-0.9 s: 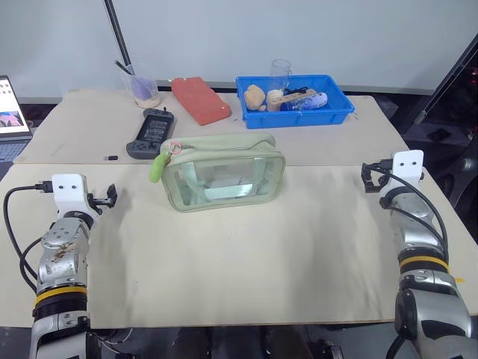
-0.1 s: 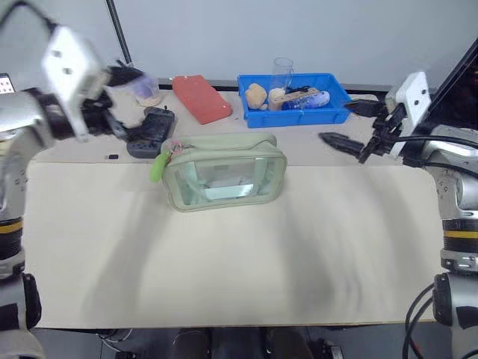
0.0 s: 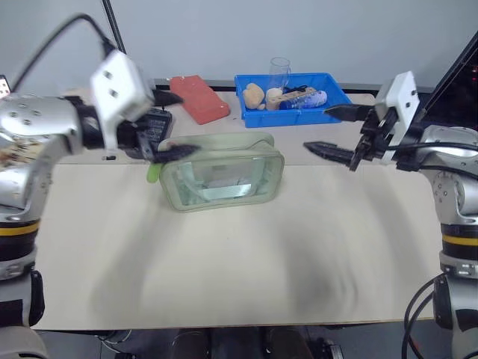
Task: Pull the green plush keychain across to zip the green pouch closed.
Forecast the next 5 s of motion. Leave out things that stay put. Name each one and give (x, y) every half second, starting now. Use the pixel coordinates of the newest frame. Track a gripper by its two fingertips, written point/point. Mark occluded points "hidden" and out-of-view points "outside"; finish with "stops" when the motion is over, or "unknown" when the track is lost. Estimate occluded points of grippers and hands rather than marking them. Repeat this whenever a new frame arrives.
green pouch with clear window: (223, 173) (228, 171) (232, 177) (240, 183) (238, 185) stops
green plush keychain: (158, 167) hidden hidden hidden hidden (169, 169) (165, 168) (188, 136) (209, 146) (213, 150) (213, 150)
left gripper: (184, 100)/(202, 147) (215, 150)/(217, 174) (216, 164)/(217, 171) (225, 160)/(221, 189) (233, 159)/(232, 206) (169, 155)/(183, 188) (154, 160)/(167, 177) (182, 140)/(185, 145) (198, 136)/(206, 163) (182, 156)/(192, 179) (180, 168)/(186, 178)
right gripper: (323, 111)/(302, 144) (293, 123)/(274, 160) (308, 141)/(291, 177) (306, 156)/(293, 191) (295, 171)/(287, 185) (294, 176)/(288, 184) (291, 179)/(286, 184) (290, 178)/(285, 183) (289, 177)/(284, 182) (289, 177)/(284, 182) (295, 153)/(287, 175)

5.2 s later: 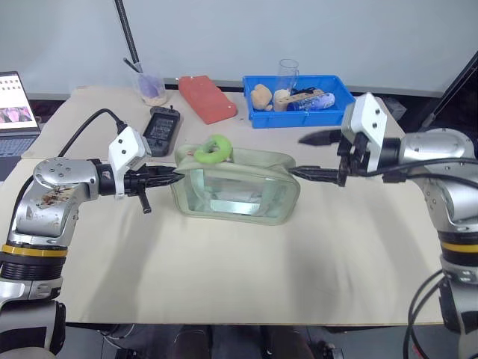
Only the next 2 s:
green plush keychain: (213, 150) (217, 152) (252, 159) (297, 168) (315, 187)
right gripper: (297, 141)/(288, 171) (209, 138)/(202, 182) (247, 151)/(242, 179) (295, 158)/(292, 173) (317, 177)/(315, 182)

